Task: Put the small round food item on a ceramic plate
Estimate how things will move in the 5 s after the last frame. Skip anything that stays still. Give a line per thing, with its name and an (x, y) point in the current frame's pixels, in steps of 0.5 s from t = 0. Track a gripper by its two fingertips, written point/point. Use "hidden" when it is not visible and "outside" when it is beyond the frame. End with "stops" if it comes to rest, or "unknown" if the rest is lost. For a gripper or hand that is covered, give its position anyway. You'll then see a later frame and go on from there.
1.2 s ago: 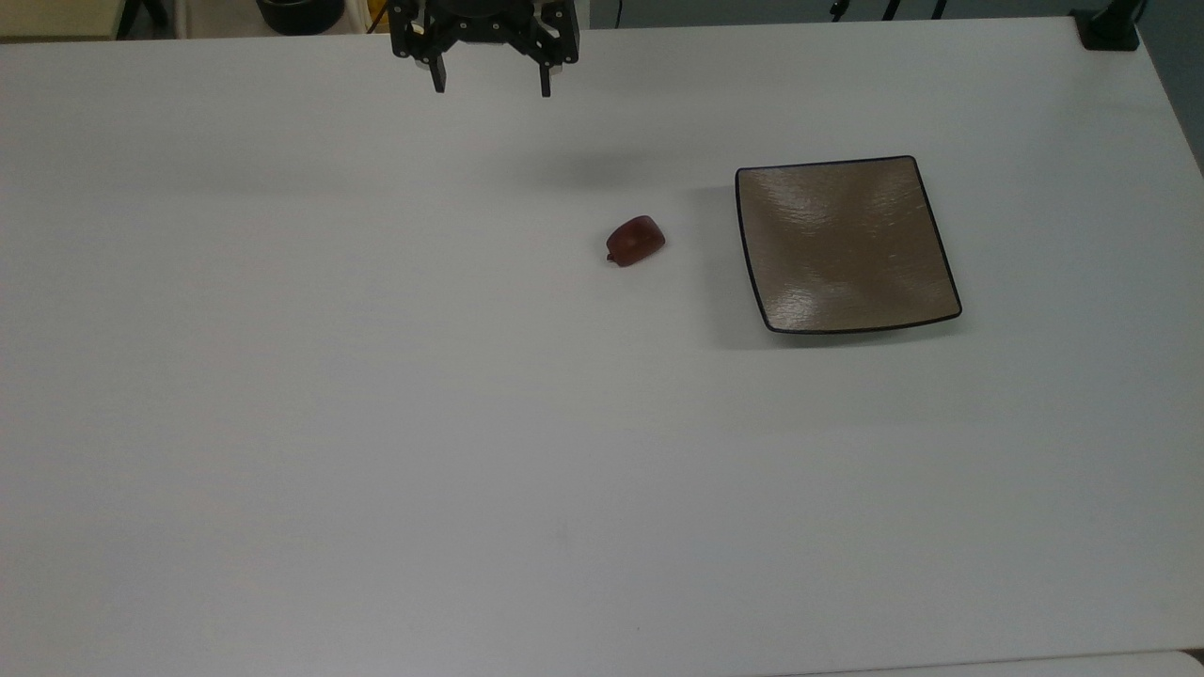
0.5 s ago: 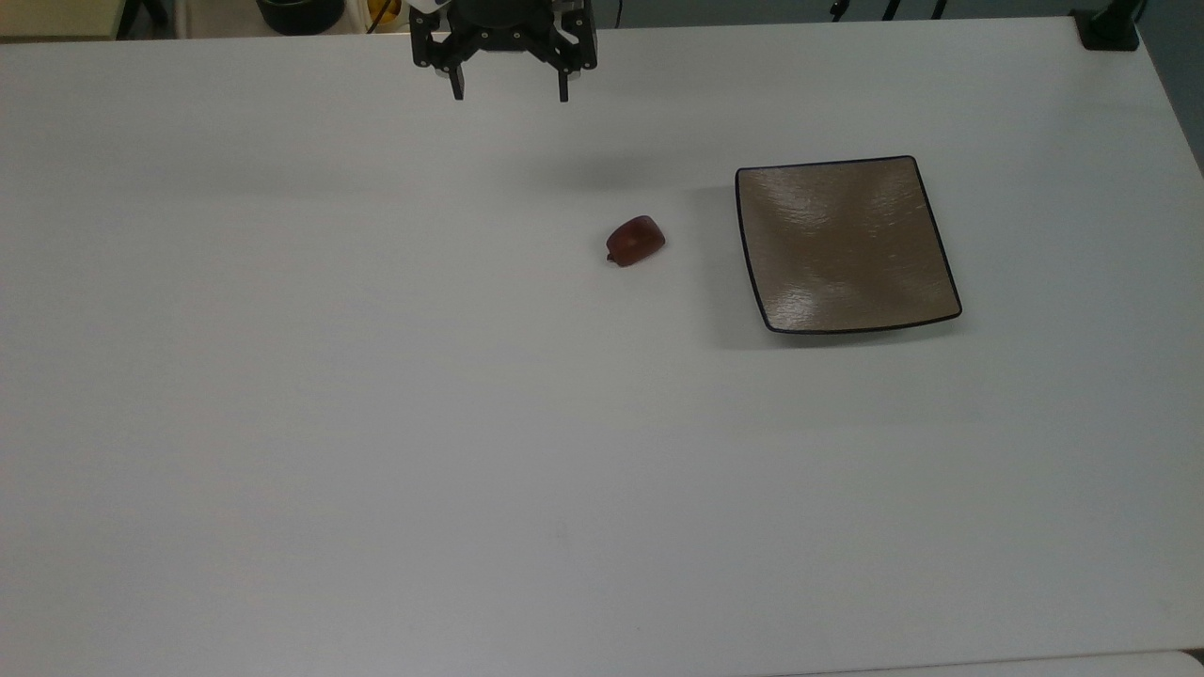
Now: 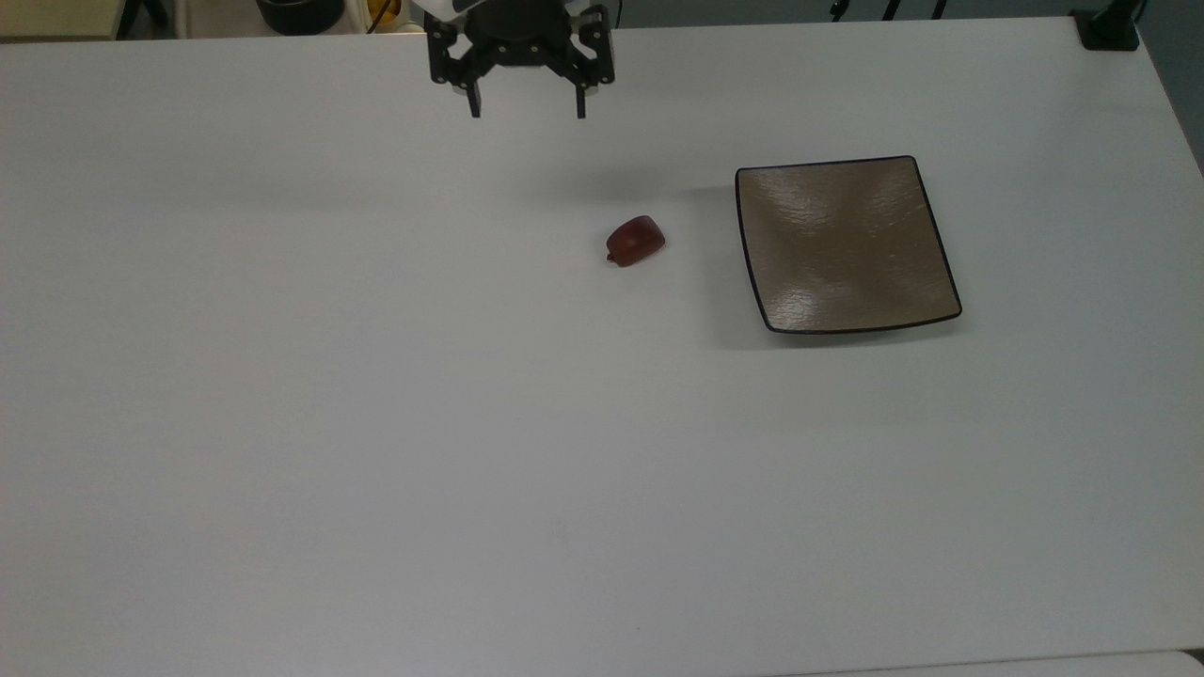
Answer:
small reddish-brown food item: (636, 241) (636, 241) (636, 241) (636, 241) (636, 241) (636, 241) (649, 243) (700, 236) (779, 233) (805, 241) (805, 243)
gripper: (482, 113)/(577, 113) (546, 142)/(629, 168) (587, 180)/(642, 226) (604, 208)/(651, 258) (611, 230)/(656, 273) (628, 250)/(641, 262) (637, 254)/(653, 263) (690, 249)/(709, 254) (776, 231)/(793, 233) (777, 222)/(858, 229) (750, 200)/(832, 199)

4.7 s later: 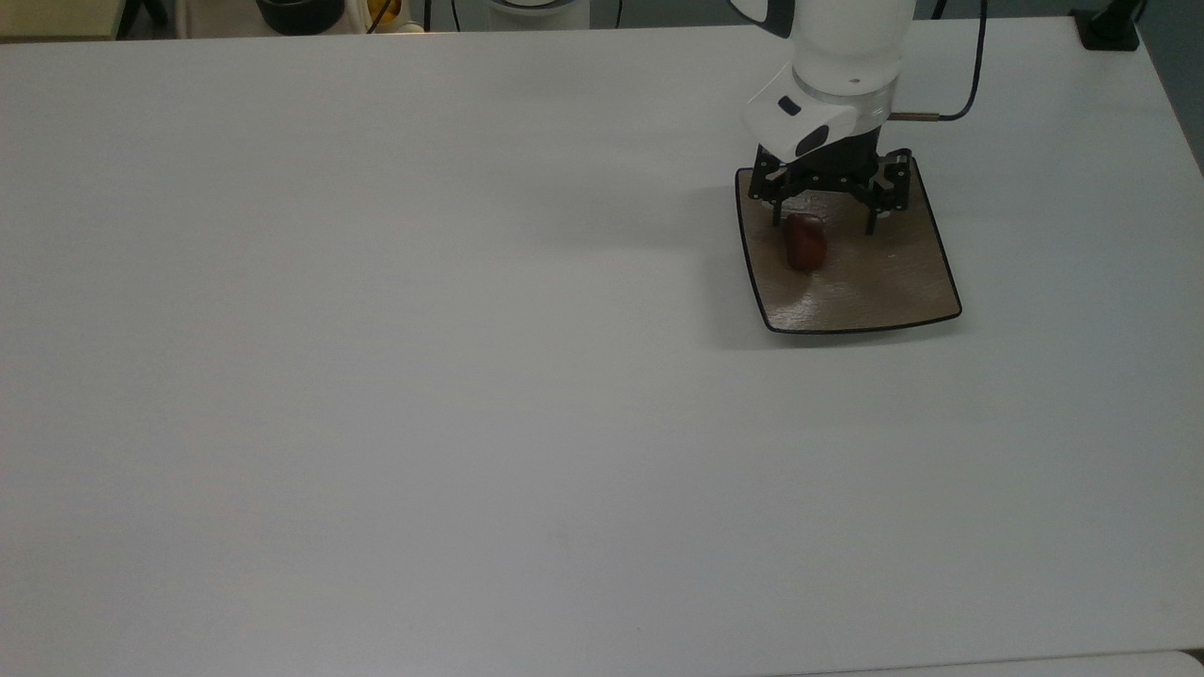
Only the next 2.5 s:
gripper: (781, 223)/(864, 229) (696, 176)/(774, 168) (568, 117)/(652, 118) (476, 69)/(570, 77) (448, 66)/(542, 69) (446, 69)/(540, 71)

